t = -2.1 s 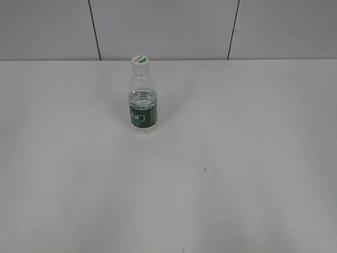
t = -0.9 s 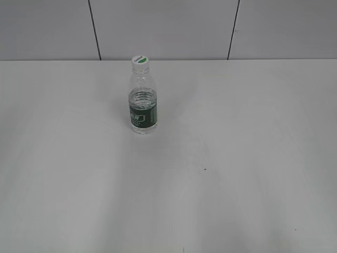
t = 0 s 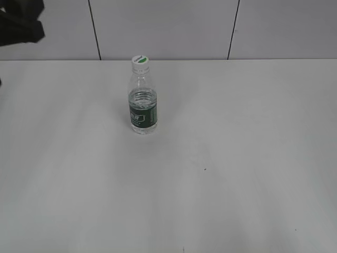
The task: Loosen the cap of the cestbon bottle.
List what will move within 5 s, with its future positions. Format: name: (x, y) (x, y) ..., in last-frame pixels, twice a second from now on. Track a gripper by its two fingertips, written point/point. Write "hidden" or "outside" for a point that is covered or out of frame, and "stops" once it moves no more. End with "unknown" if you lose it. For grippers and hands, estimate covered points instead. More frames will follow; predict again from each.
robot's left gripper: outside/(38, 1) (82, 63)/(100, 71) (105, 106)/(120, 115) (105, 108)/(125, 121) (121, 105)/(140, 118) (136, 102)/(154, 113) (148, 97)/(165, 108) (151, 93)/(168, 104) (147, 95)/(165, 104) (146, 97)/(163, 106) (148, 98)/(160, 105)

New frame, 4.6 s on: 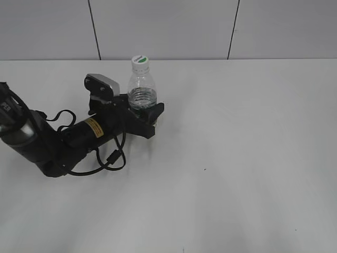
clear water bottle with green label: (143, 100) (145, 100) (154, 110) (166, 124) stops
white and green bottle cap: (140, 63) (143, 65) (154, 73) (169, 86) stops
robot's left gripper: (146, 98)/(162, 106) (148, 98)/(160, 105) (176, 117)/(184, 132) (175, 124)/(183, 137) stops
robot's right gripper: outside outside outside outside outside outside outside outside (293, 24)/(325, 22) (192, 50)/(223, 43) (159, 73)/(187, 66)

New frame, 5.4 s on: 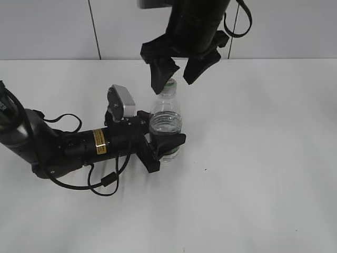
white and green bottle cap: (167, 86) (167, 86) (167, 86) (167, 86) (168, 86) (169, 82) (171, 74) hidden (281, 59) (284, 99) (272, 141)
robot's right gripper: (158, 88)/(184, 80) (158, 93)/(183, 84) (162, 92)/(179, 86) (164, 93)/(174, 85) (171, 95)/(167, 82) (179, 91)/(168, 79) (179, 81)/(167, 69) (176, 53)/(187, 45) (241, 42)/(256, 38) (274, 109)/(288, 106) (263, 144)/(275, 141)

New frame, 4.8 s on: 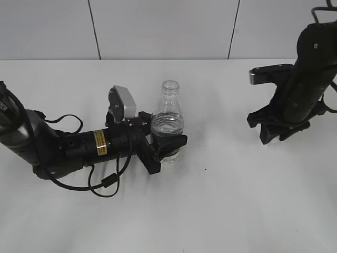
white and green bottle cap: (274, 138) (268, 147) stops
robot's left gripper: (176, 125)/(184, 137) (176, 125)/(184, 137) (176, 125)/(184, 137) (173, 122)/(185, 138) (169, 108)/(183, 125) (160, 48)/(177, 62) (115, 36)/(139, 37) (53, 70)/(77, 66) (22, 75)/(46, 70) (2, 82)/(26, 73) outside/(23, 99)
robot's right gripper: (265, 141)/(278, 137) (261, 150)/(273, 147) (256, 154)/(281, 147) (260, 141)/(285, 133) (262, 142)/(287, 133) (264, 145)/(289, 136) (272, 125)/(299, 117) (301, 121)/(331, 115) (309, 121)/outside stops

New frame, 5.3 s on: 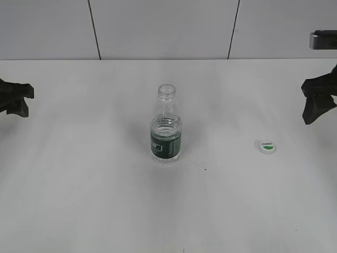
robot's left gripper: outside/(23, 110) outside/(19, 95) outside/(5, 87) outside outside stops
robot's right gripper: (309, 121)/outside (311, 124)/outside (328, 109)/outside outside outside outside outside outside outside stops

